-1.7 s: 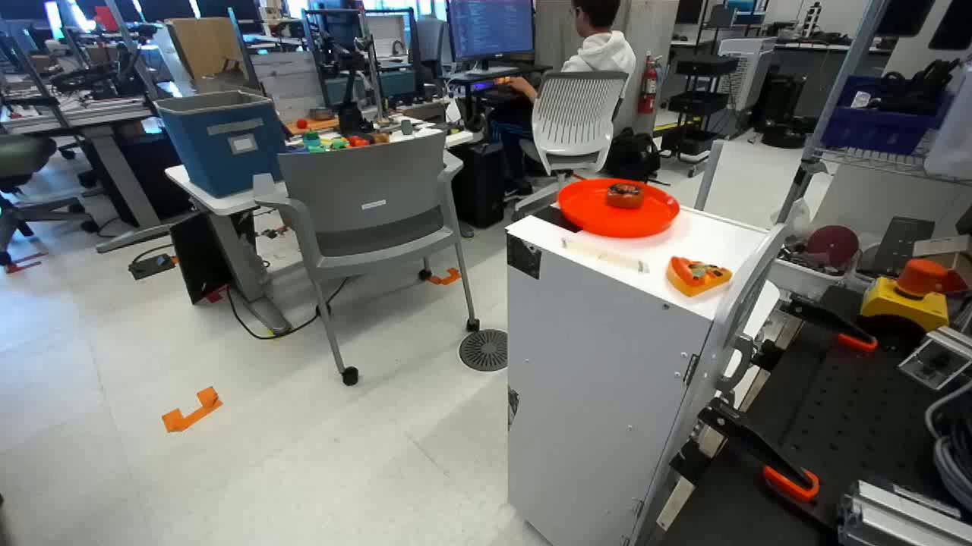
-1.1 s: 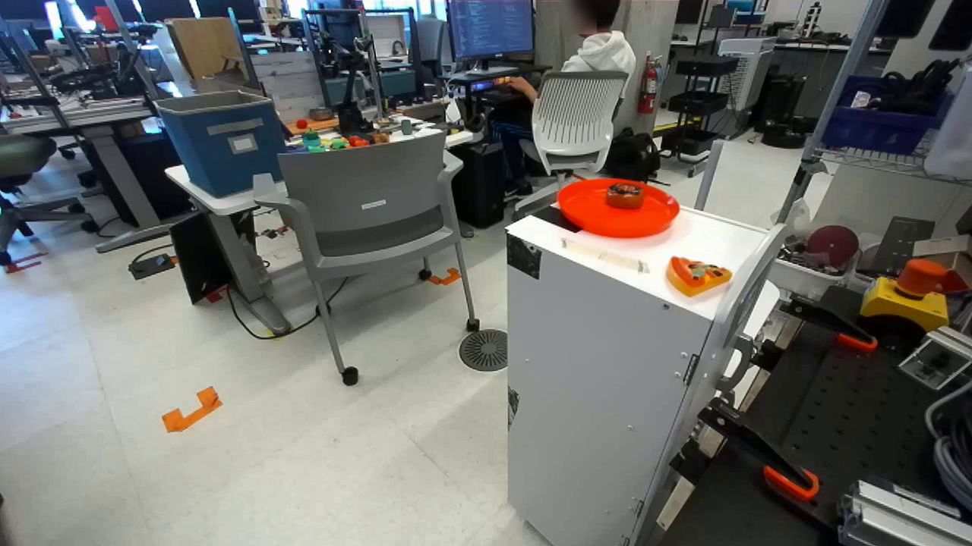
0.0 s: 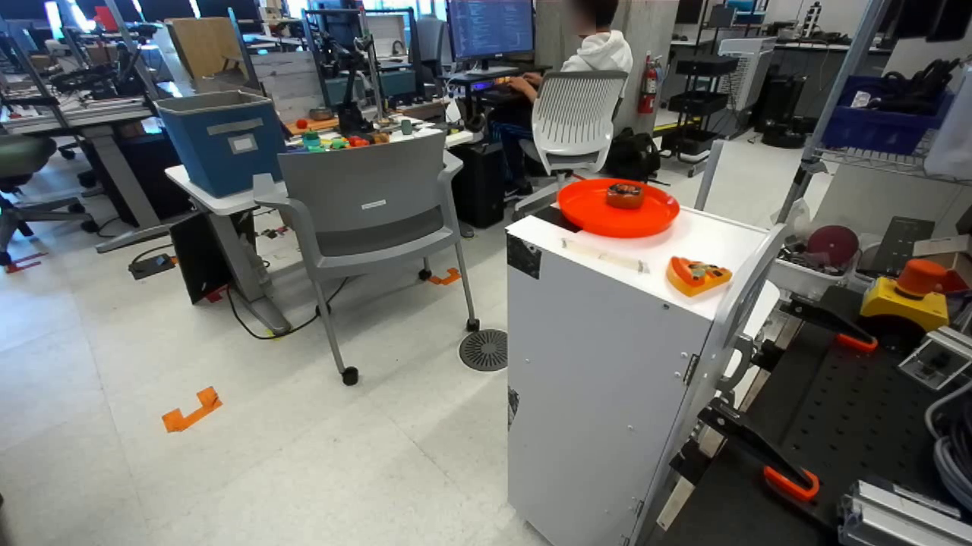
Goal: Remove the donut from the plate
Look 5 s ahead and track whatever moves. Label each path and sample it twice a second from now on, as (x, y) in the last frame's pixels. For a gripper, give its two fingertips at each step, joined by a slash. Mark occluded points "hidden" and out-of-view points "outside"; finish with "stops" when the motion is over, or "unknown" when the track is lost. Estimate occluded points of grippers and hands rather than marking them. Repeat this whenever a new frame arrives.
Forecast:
gripper: (946, 40)/(915, 38) (917, 21)/(875, 15) (861, 26)/(809, 30) (826, 26)/(770, 37) (786, 23)/(730, 28) (758, 23)/(701, 23) (745, 26)/(688, 23) (760, 27)/(703, 26) (760, 32)/(703, 31) (737, 59)/(680, 63) (721, 79)/(667, 92)

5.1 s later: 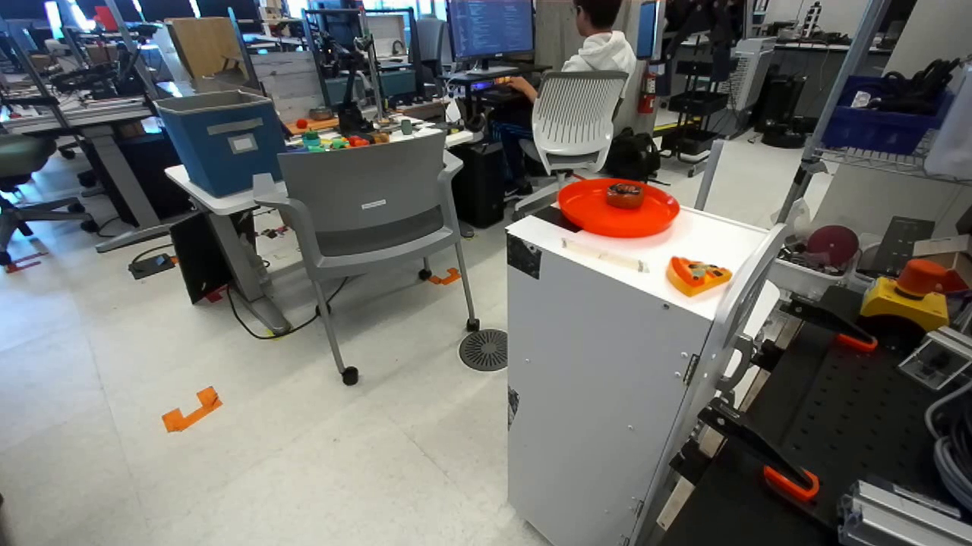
gripper: (718, 82)/(666, 96) (698, 81)/(650, 97) (664, 87)/(619, 101) (660, 109)/(618, 127) (661, 131)/(623, 150) (663, 141)/(627, 161) (663, 139)/(629, 160) (672, 149)/(641, 171) (670, 150)/(638, 171) (649, 147)/(613, 166) (648, 152)/(612, 171)

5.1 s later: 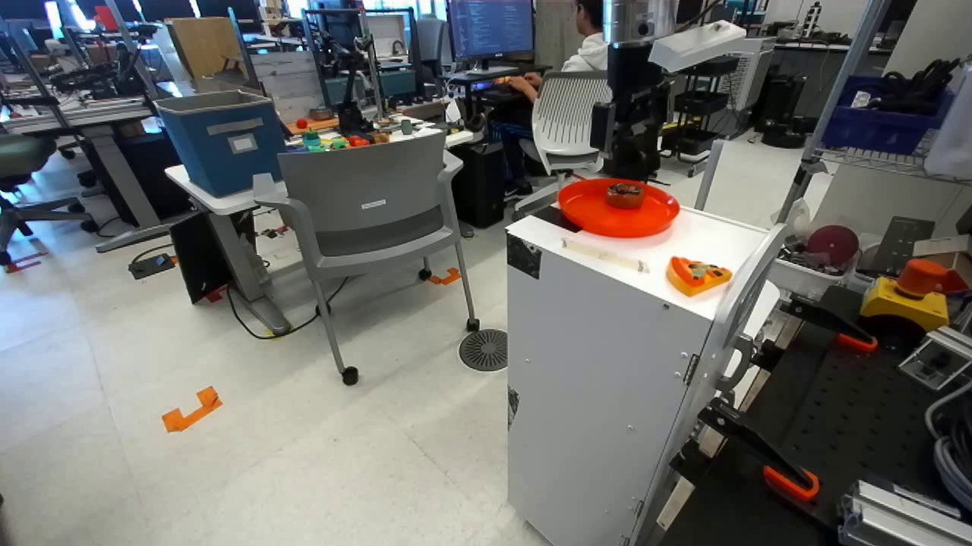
gripper: (648, 155)/(612, 174) (649, 162)/(615, 182) (650, 162)/(618, 181) (653, 166)/(623, 186) (657, 167)/(627, 187) (653, 167)/(618, 186) (646, 170)/(607, 188) (648, 169)/(609, 186) (641, 183)/(602, 200) (633, 190)/(596, 208) (630, 190)/(595, 206)

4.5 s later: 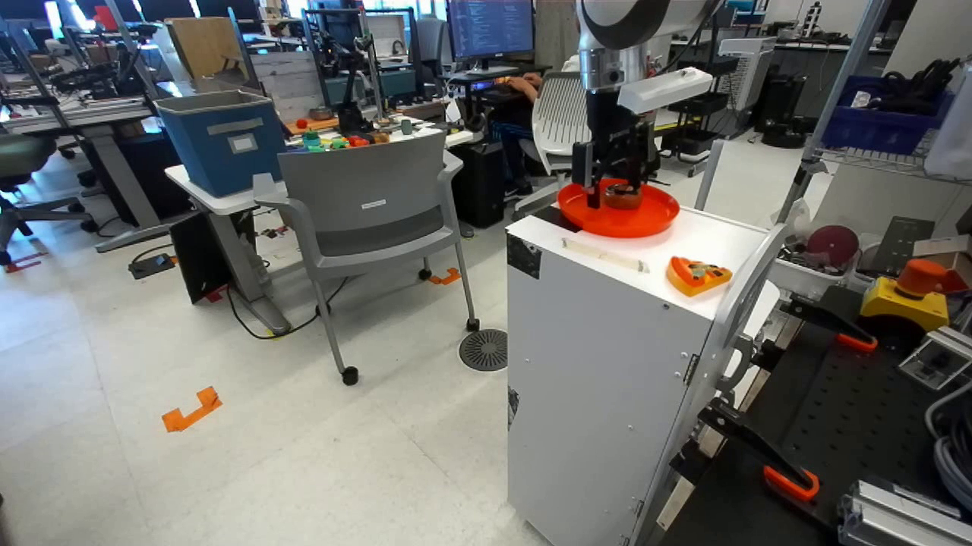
chocolate toy donut: (623, 197) (620, 197) (618, 197) (614, 198) (611, 200) (611, 201) (618, 198) (628, 196) (641, 199) (652, 207) (659, 215)
gripper: (633, 190)/(596, 208) (629, 191)/(596, 207) (625, 194)/(599, 206) (624, 194)/(597, 206) (620, 196)/(591, 208) (621, 198)/(589, 209) (624, 193)/(591, 204) (640, 192)/(605, 201) (652, 195)/(616, 204) (663, 201)/(626, 212) (669, 211)/(631, 220)

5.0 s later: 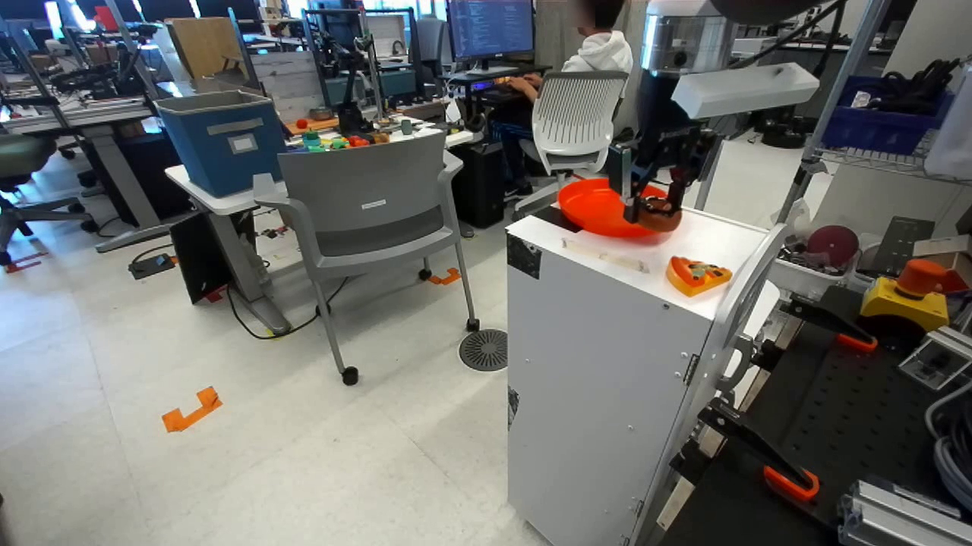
chocolate toy donut: (659, 215) (667, 211) (675, 209) (677, 218) (679, 226) (680, 225) (683, 227) (689, 233) stops
gripper: (669, 211)/(631, 220) (688, 215)/(648, 223) (685, 205)/(644, 213) (685, 210)/(645, 220) (691, 220)/(653, 234) (692, 218)/(653, 231) (694, 219)/(656, 232) (701, 226)/(663, 240) (710, 220)/(657, 239) (710, 218)/(656, 238) (704, 201)/(650, 217)

